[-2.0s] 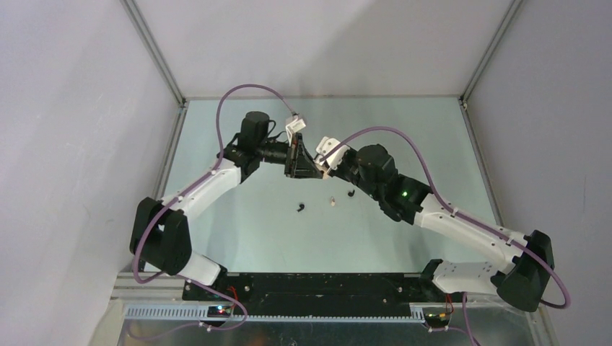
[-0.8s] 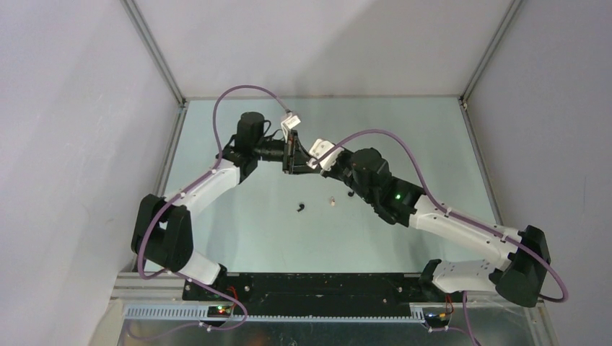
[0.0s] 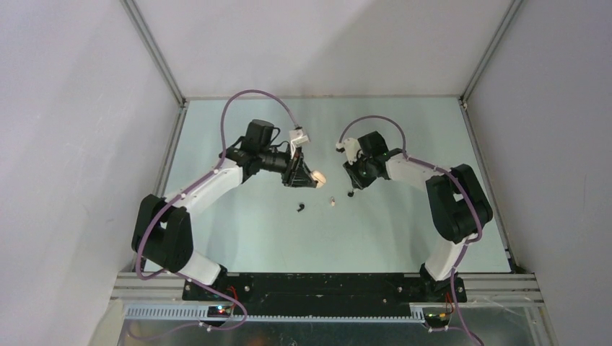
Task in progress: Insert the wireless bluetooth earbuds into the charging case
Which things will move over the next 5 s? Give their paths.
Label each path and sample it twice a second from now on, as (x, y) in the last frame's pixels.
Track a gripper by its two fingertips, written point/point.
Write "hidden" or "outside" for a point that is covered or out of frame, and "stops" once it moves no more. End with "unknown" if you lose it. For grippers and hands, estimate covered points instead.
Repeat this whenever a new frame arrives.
pale pink charging case: (318, 179) (323, 188) (323, 192) stops
robot's left gripper: (316, 181)/(317, 185) (320, 189)/(321, 194) (321, 194)/(322, 198) (321, 198)/(321, 202) (320, 198)/(320, 203) (321, 201)/(321, 206) (321, 200)/(321, 204) stops
robot's right gripper: (353, 186)/(356, 183) (350, 175)/(362, 164) (328, 194)/(333, 173) (328, 198)/(335, 178) (326, 199)/(333, 179) (336, 187)/(345, 167) (345, 175)/(357, 171) (346, 173)/(353, 174) (348, 179)/(356, 180) stops

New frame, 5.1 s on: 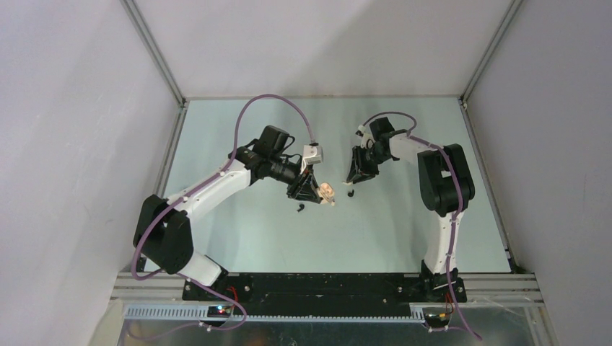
pale pink charging case: (325, 193) (325, 192) (325, 192) (325, 189) (324, 183) (325, 185) (322, 185) (317, 180) (314, 173) stops
pale pink earbud: (347, 183) (346, 184) (345, 181) (349, 167) (360, 151) (342, 170) (348, 199) (361, 215) stops
robot's left gripper: (321, 196)/(321, 201) (321, 196)/(321, 201) (321, 195)/(321, 200) (321, 191)/(321, 196) (321, 186)/(322, 190) (322, 189)/(323, 193) (321, 195)/(321, 199) (312, 182)/(312, 186) (310, 178)/(311, 182) stops
robot's right gripper: (348, 181)/(353, 182) (347, 182)/(351, 183) (347, 182)/(349, 183) (352, 163)/(354, 163) (366, 146)/(368, 144) (344, 169)/(345, 166) (336, 186)/(337, 183) (360, 181)/(362, 174) (360, 210)/(366, 200) (363, 222)/(370, 213) (367, 215)/(373, 207)

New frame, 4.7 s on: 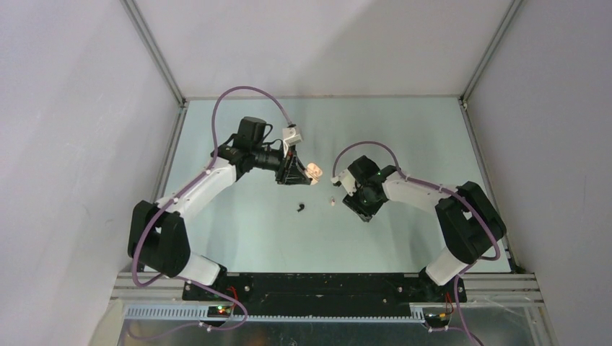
pale pink charging case: (314, 173) (314, 173) (314, 173) (314, 173) (315, 175) (317, 179) (322, 184) (324, 186) stops
robot's left gripper: (310, 177)/(311, 182) (310, 177)/(311, 182) (310, 177)/(311, 182) (310, 177)/(311, 182) (310, 177)/(311, 182) (312, 180)/(313, 185) (321, 190)/(322, 194) (324, 192)/(324, 195) stops
robot's right gripper: (364, 219)/(371, 210) (366, 215)/(373, 207) (359, 216)/(363, 211) (359, 217)/(362, 213) (360, 213)/(361, 211) (364, 195)/(365, 193) (353, 192)/(353, 189) (344, 193)/(344, 190) (342, 194)/(341, 191) (340, 195)/(339, 193) (338, 198)/(337, 196)

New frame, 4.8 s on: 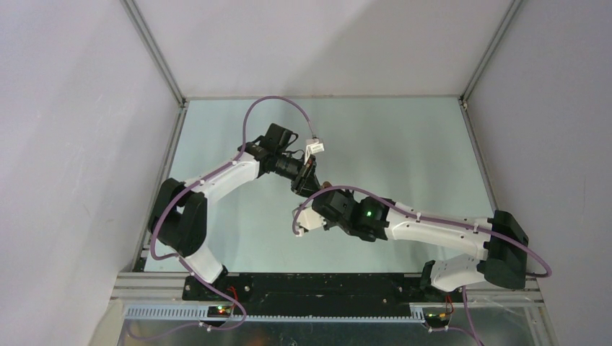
robot's left gripper: (324, 196)/(325, 199) (324, 196)/(324, 199) (324, 196)/(325, 199) (325, 196)/(325, 199) (323, 199)/(324, 202) (322, 199)/(321, 202) (319, 204)/(318, 208) (316, 210)/(314, 215) (316, 214)/(314, 219) stops
robot's right gripper: (339, 197)/(338, 195) (338, 198)/(338, 196) (338, 200)/(337, 198) (341, 196)/(340, 193) (340, 195)/(340, 193) (342, 199)/(342, 196) (339, 210)/(339, 208) (337, 213)/(337, 210) (335, 214)/(335, 211) stops

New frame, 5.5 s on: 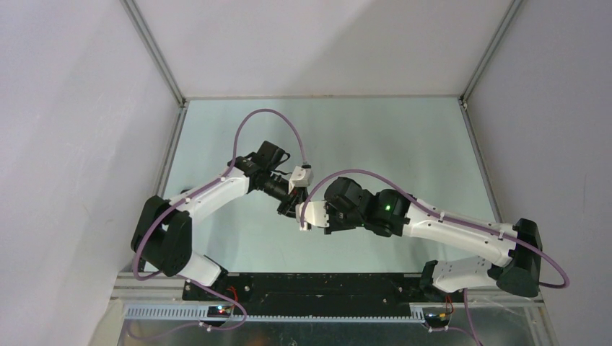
robot's left gripper: (315, 215)/(313, 220) (315, 215)/(313, 220) (317, 212)/(316, 217) (319, 196)/(319, 201) (309, 182)/(310, 186) stops
robot's right gripper: (332, 215)/(332, 214) (332, 215)/(332, 215) (330, 216)/(330, 216) (340, 212)/(340, 206) (361, 249)/(357, 237) (358, 259)/(351, 251) (356, 263)/(348, 255) (356, 265)/(349, 259) stops

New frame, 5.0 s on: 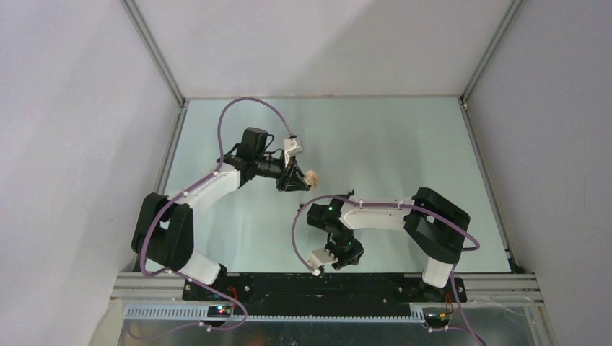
robot's left gripper: (309, 184)/(310, 188) (309, 184)/(310, 188) (313, 183)/(313, 187) (318, 177)/(319, 180) (318, 173)/(318, 176) (317, 177)/(317, 180) (316, 179)/(316, 182) stops
robot's right gripper: (355, 263)/(353, 261) (344, 239)/(342, 236) (337, 182)/(338, 178) (326, 158)/(328, 154) (323, 166)/(325, 163) (327, 167)/(328, 164) (325, 173)/(326, 169) (322, 174)/(323, 171) (321, 178)/(322, 175) (320, 180)/(321, 177) (320, 185)/(323, 175)

